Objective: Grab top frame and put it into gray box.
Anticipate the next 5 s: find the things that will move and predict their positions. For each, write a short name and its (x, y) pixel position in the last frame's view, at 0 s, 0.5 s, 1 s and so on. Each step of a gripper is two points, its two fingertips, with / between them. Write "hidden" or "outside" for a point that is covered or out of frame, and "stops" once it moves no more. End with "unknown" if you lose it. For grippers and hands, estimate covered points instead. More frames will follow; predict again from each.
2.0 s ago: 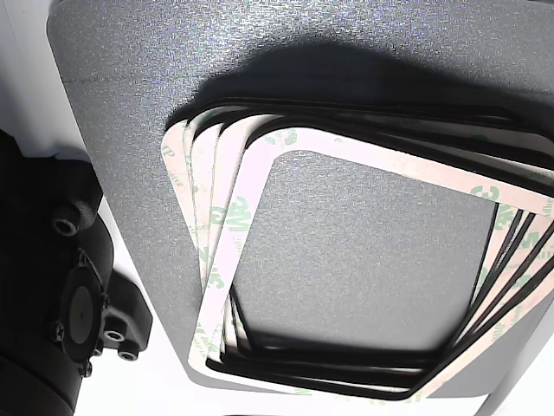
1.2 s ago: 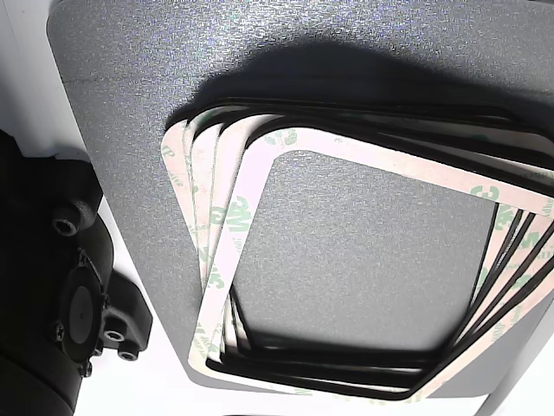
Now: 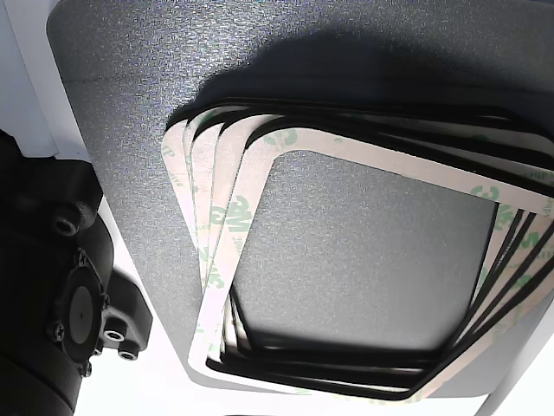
black frame with adhesive backing: (374, 265) (374, 265) (374, 265) (374, 265) (374, 265) (374, 265) (374, 265) (374, 265) (373, 265) (372, 275) (382, 325)
black robot gripper: outside outside (521, 351)/(552, 381) (520, 339)/(552, 369) (519, 318)/(552, 348) (518, 298)/(552, 328) (508, 283)/(544, 309) (514, 277)/(545, 301) (517, 274)/(544, 296) (515, 275)/(540, 296) outside

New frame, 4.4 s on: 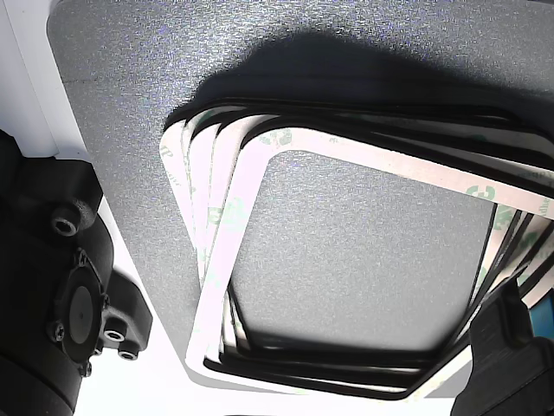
black frame with adhesive backing: (370, 265) (380, 315) (389, 365) (398, 414) hidden hidden hidden hidden hidden hidden hidden

